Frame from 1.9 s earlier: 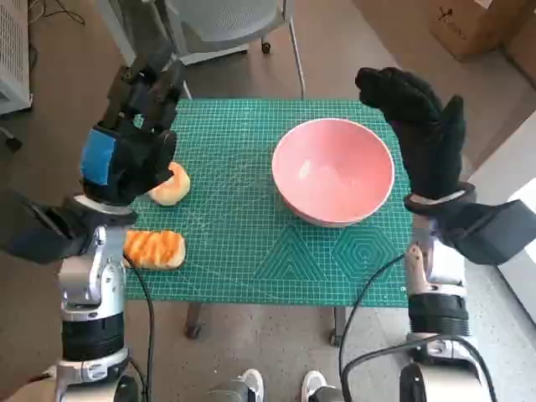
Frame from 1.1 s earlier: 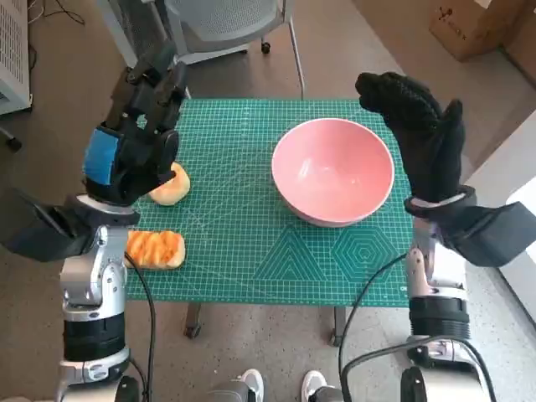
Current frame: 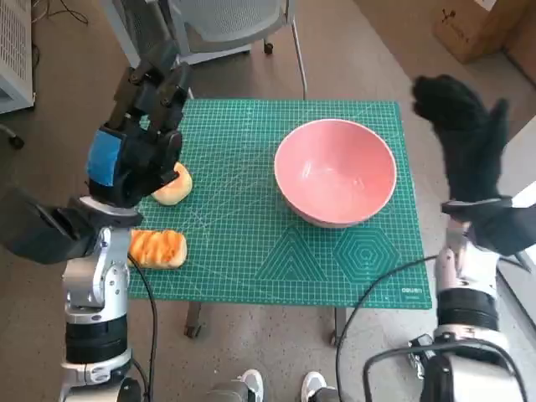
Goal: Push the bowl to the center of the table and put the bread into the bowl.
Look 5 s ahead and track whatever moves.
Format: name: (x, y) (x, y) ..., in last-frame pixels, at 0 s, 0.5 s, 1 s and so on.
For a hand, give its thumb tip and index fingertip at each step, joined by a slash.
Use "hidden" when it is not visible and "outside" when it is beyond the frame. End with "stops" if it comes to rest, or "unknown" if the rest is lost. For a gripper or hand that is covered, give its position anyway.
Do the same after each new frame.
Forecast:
pink bowl: (332, 173) (332, 173) (332, 173) (321, 173) (300, 175) (280, 178) (266, 180) (261, 181) stops
left robot hand: (176, 175)/(173, 42) (177, 177)/(173, 45) (178, 178)/(173, 49) (175, 181)/(171, 52) (170, 185)/(163, 58) (162, 189)/(149, 63) (156, 190)/(139, 65) (159, 184)/(141, 67) (163, 168)/(147, 69) (157, 165)/(143, 71) (158, 209)/(149, 109)
right gloved robot hand: (502, 102)/(418, 82) (487, 116)/(425, 105) (472, 131)/(432, 128) (435, 134)/(398, 135) (405, 128)/(371, 132) (383, 120)/(349, 124) (368, 114)/(334, 120) (386, 101)/(338, 101) (443, 74)/(360, 58) (483, 79)/(373, 47) (486, 87)/(372, 53)

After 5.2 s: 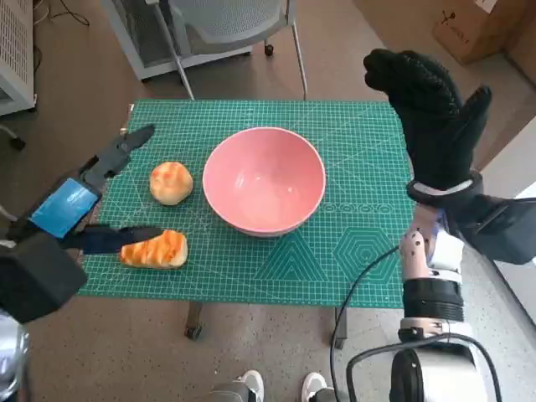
long ridged bread: (151, 250) (151, 250) (151, 250) (151, 250) (151, 250) (151, 250) (151, 250) (151, 250) (149, 246) (147, 233) (165, 203)
left robot hand: (160, 231)/(152, 128) (152, 267)/(159, 167) (153, 287)/(172, 197) (152, 280)/(169, 211) (156, 278)/(171, 216) (161, 273)/(176, 219) (162, 270)/(179, 224) (162, 267)/(177, 227) (160, 265)/(176, 231) (157, 252)/(176, 216) (171, 224)/(195, 183)
right gloved robot hand: (485, 89)/(371, 55) (483, 91)/(370, 57) (479, 94)/(368, 60) (477, 96)/(368, 64) (478, 96)/(369, 64) (478, 97)/(369, 65) (478, 97)/(369, 65) (479, 98)/(369, 65) stops

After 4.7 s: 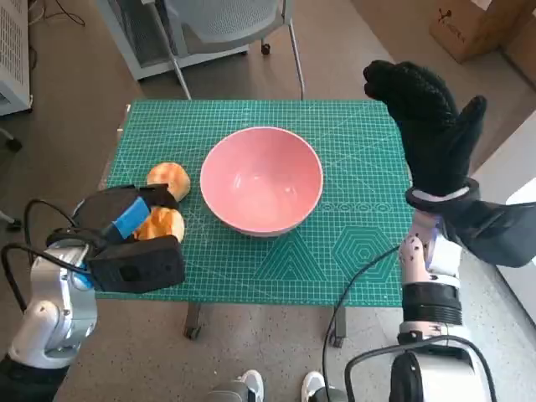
long ridged bread: (147, 225) (177, 188) (208, 151) (245, 142) (262, 147) (258, 181) (258, 198) (263, 190) (267, 182) stops
left robot hand: (157, 245)/(176, 207) (180, 210)/(207, 167) (203, 174)/(239, 127) (239, 164)/(276, 120) (260, 168)/(293, 127) (265, 178)/(298, 121) (240, 185)/(273, 111) (196, 187)/(225, 101) (152, 188)/(178, 91) (149, 197)/(171, 118) (152, 199)/(169, 130)
right gloved robot hand: (481, 100)/(370, 66) (482, 102)/(371, 69) (483, 105)/(372, 71) (492, 111)/(380, 76) (504, 115)/(390, 75) (507, 117)/(394, 75) (504, 118)/(392, 77) (501, 119)/(389, 79) (497, 119)/(386, 81) (491, 112)/(381, 78) (493, 112)/(382, 78)

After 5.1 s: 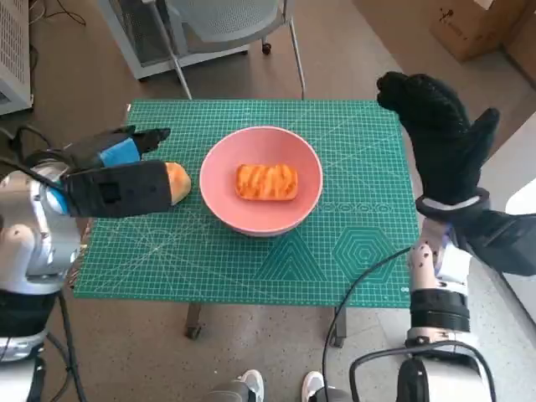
round bread bun: (168, 183) (168, 183) (168, 183) (168, 183) (168, 183) (167, 183) (166, 183) (163, 179) (158, 163) (160, 140) (200, 118)
left robot hand: (152, 199)/(168, 132) (156, 201)/(172, 133) (160, 202)/(178, 138) (166, 209)/(185, 154) (167, 208)/(186, 161) (167, 206)/(185, 166) (167, 203)/(184, 171) (163, 198)/(180, 168) (157, 183)/(174, 150) (155, 159)/(178, 125) (191, 138)/(218, 99)
right gloved robot hand: (493, 112)/(383, 79) (499, 112)/(388, 77) (505, 110)/(391, 75) (510, 112)/(395, 75) (511, 113)/(396, 76) (512, 115)/(396, 77) (512, 116)/(396, 78) (510, 115)/(394, 78) (507, 115)/(393, 79) stops

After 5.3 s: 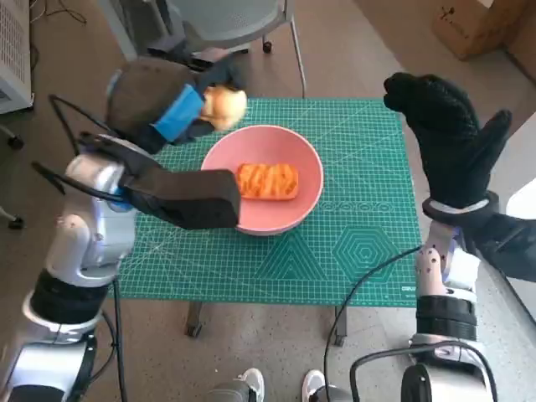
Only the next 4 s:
round bread bun: (222, 106) (272, 130) (277, 149) (260, 172) (263, 184) (266, 196) (269, 207) stops
left robot hand: (210, 127)/(239, 85) (258, 147)/(292, 114) (269, 163)/(301, 125) (265, 178)/(292, 117) (253, 166)/(263, 81) (241, 153)/(234, 45) (224, 140)/(198, 12) (179, 126)/(127, 1) (164, 131)/(119, 5)
right gloved robot hand: (505, 114)/(390, 80) (509, 116)/(393, 81) (514, 121)/(396, 82) (518, 121)/(399, 81) (516, 108)/(397, 69) (514, 95)/(395, 57) (510, 81)/(392, 44) (494, 61)/(384, 32) (482, 57)/(375, 31)

